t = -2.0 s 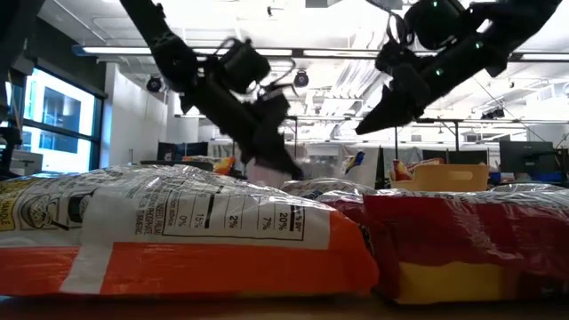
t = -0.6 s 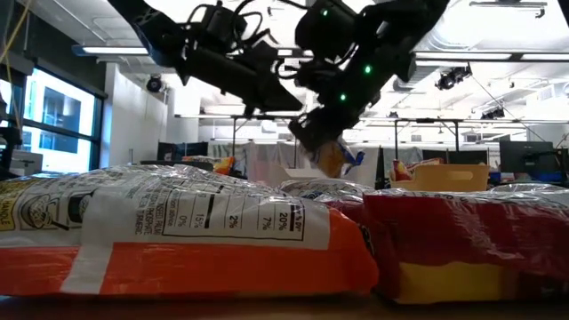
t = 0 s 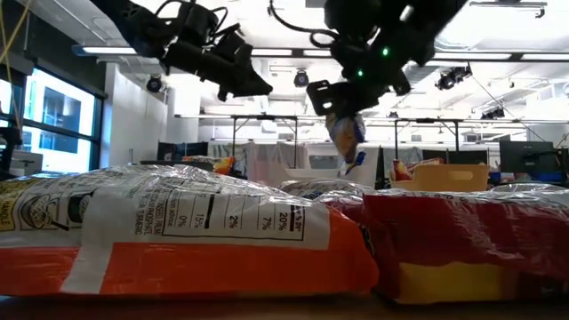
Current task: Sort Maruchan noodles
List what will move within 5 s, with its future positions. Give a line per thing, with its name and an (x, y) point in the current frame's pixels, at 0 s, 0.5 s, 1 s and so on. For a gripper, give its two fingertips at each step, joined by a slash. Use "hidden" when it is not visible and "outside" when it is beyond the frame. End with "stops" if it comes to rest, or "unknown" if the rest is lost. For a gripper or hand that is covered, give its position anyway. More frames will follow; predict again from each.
blue Maruchan noodle packet: (345, 135) (341, 145) (339, 155) (340, 162) (338, 161) (336, 160) (336, 160) (336, 160) (337, 160) (339, 154) (335, 150)
robot's left gripper: (270, 91)/(272, 89) (270, 98)/(271, 97) (270, 102)/(272, 100) (270, 103)/(272, 101) (270, 105)/(271, 103) (268, 108)/(270, 107) (262, 112)/(263, 111) (260, 118)/(261, 117) stops
robot's right gripper: (339, 114)/(341, 113) (340, 123)/(341, 123) (336, 138)/(337, 138) (339, 148)/(343, 149) (336, 147)/(350, 152) (332, 108)/(347, 111) (332, 111)/(343, 118) (322, 144)/(338, 150) (327, 156)/(337, 160) (333, 154)/(334, 154) (330, 137)/(330, 137)

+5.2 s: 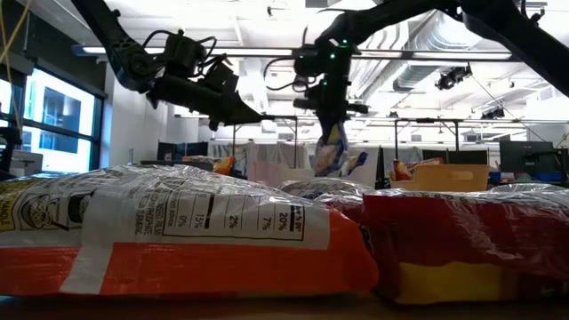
blue Maruchan noodle packet: (331, 150) (330, 157) (333, 166) (334, 169) (330, 171) (318, 176) (321, 175) (334, 172) stops
robot's left gripper: (261, 119)/(261, 119) (260, 121)/(261, 120) (260, 121)/(261, 120) (260, 121)/(261, 120) (260, 121)/(261, 121) (256, 126)/(257, 125) (246, 130)/(247, 129) (246, 130)/(247, 130) (246, 131)/(246, 130) (245, 132)/(246, 132) (252, 130)/(252, 130)
robot's right gripper: (328, 143)/(328, 143) (327, 145)/(327, 145) (333, 156)/(333, 156) (330, 161)/(336, 159) (332, 143)/(343, 139) (287, 144)/(288, 144) (292, 166)/(292, 166) (332, 154)/(332, 154) (349, 160)/(349, 160) (329, 135)/(329, 135) (333, 121)/(333, 121)

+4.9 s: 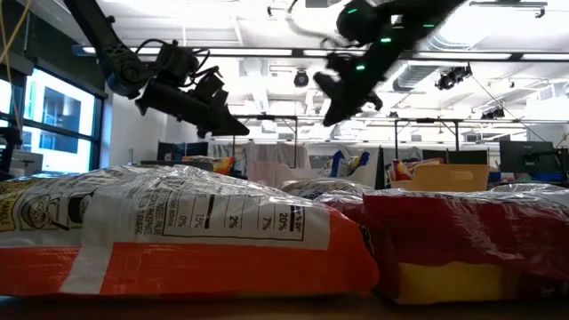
robot's left gripper: (249, 132)/(250, 132) (268, 120)/(268, 119) (272, 119)/(273, 119) (271, 116)/(272, 116) (271, 117)/(272, 116) (271, 117)/(272, 116) (266, 119)/(266, 119) (265, 100)/(265, 99) (264, 103)/(264, 103) stops
robot's right gripper: (325, 126)/(325, 126) (368, 117)/(368, 117) (393, 132)/(393, 132) (562, 129)/(562, 129) outside outside outside outside outside outside outside

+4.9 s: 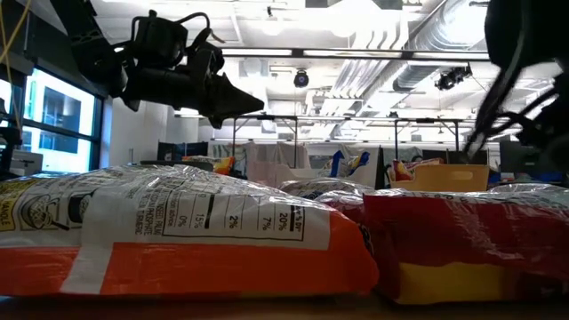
orange Maruchan noodle packet: hidden hidden hidden (553, 204) (536, 201) (536, 201) (473, 163) (410, 124) (348, 86) (343, 77) (338, 68)
robot's left gripper: (264, 106)/(264, 106) (260, 107)/(260, 107) (254, 109)/(254, 109) (254, 109)/(254, 109) (254, 109)/(254, 109) (255, 109)/(255, 109) (255, 109)/(255, 109) (255, 109)/(255, 109) (254, 99)/(253, 96) (273, 90)/(270, 82) (283, 81)/(276, 76)
robot's right gripper: outside (529, 139)/(529, 139) outside outside (511, 172)/(511, 172) (498, 187)/(495, 173) (518, 219)/(511, 204) (435, 164)/(434, 163) (334, 62)/(334, 62) (325, 53)/(325, 53) (333, 33)/(333, 33)

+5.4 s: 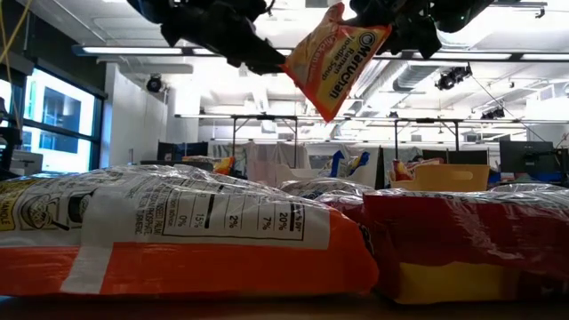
orange Maruchan noodle packet: (334, 60) (332, 58) (330, 55) (328, 56) (324, 76) (316, 65) (307, 33) (298, 1) (276, 36) (255, 70) (233, 105)
robot's left gripper: (293, 68)/(284, 61) (303, 65)/(294, 58) (298, 63)/(296, 62) (295, 62)/(295, 62) (295, 63)/(295, 63) (301, 37)/(301, 37) outside outside outside (274, 29)/(274, 29) (231, 74)/(231, 74)
robot's right gripper: (335, 29)/(335, 29) (336, 26)/(336, 26) (331, 26)/(331, 26) (324, 21)/(322, 22) (352, 4)/(346, 13) (385, 51)/(380, 61) (372, 36)/(372, 47) (318, 38)/(323, 43) (298, 35)/(306, 35) (303, 63)/(313, 60) (303, 70)/(313, 66)

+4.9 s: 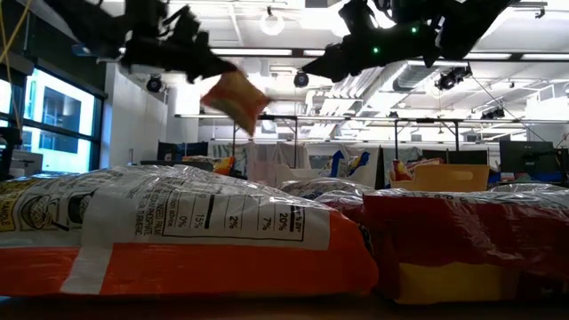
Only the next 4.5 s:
orange Maruchan noodle packet: (236, 100) (209, 135) (209, 154) (212, 164) (213, 171) stops
robot's left gripper: (236, 69)/(236, 69) (212, 104)/(212, 104) (213, 125)/(213, 125) (203, 144)/(204, 144) (194, 140)/(199, 139) (212, 119)/(212, 119) (216, 134)/(216, 136) (219, 148)/(215, 149) (227, 156)/(221, 158) (228, 161)/(228, 161)
robot's right gripper: (303, 69)/(313, 65) (303, 70)/(312, 66) (303, 71)/(312, 66) (302, 71)/(311, 67) (302, 71)/(311, 67) (301, 70)/(309, 67) (302, 91)/(304, 87) (308, 101)/(308, 100) stops

